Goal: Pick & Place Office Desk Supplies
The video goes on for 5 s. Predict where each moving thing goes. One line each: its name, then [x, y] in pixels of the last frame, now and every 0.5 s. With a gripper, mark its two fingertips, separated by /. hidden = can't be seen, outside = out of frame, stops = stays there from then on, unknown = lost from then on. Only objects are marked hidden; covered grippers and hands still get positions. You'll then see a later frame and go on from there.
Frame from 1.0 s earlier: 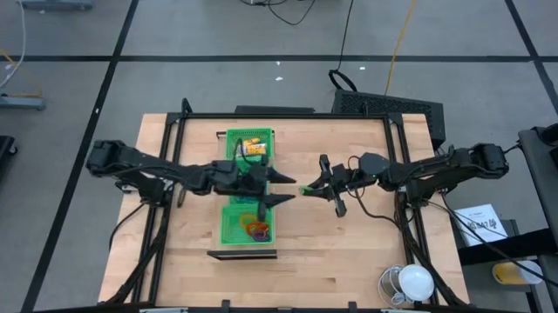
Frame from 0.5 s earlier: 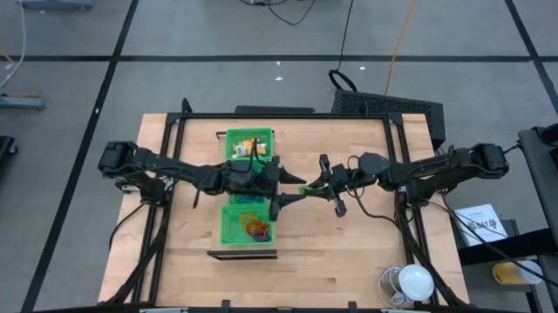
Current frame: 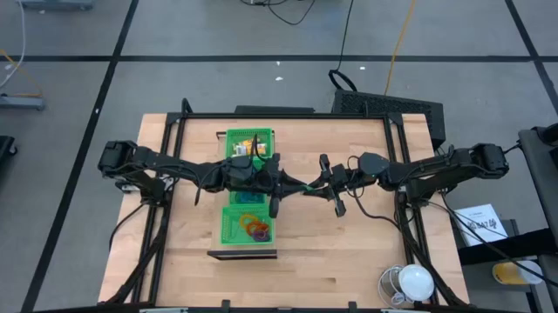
green hair tie: [306, 189] [299, 191] [273, 209] [257, 220] [254, 221] stops
robot's left gripper: [305, 185]/[306, 188] [298, 185]/[298, 186] [267, 208]/[267, 209] [255, 217]/[255, 221] [254, 212]/[253, 218] [205, 172]/[204, 178] [199, 171]/[198, 177] [211, 187]/[210, 192] [213, 189]/[212, 194] [216, 191]/[215, 196] [217, 188]/[217, 193]
robot's right gripper: [303, 192]/[303, 191] [306, 193]/[304, 184] [322, 189]/[318, 175] [324, 188]/[321, 174] [325, 188]/[321, 174] [343, 185]/[339, 170] [347, 178]/[345, 164] [349, 181]/[348, 167] [355, 176]/[355, 163] [350, 177]/[351, 165] [348, 178]/[349, 166]

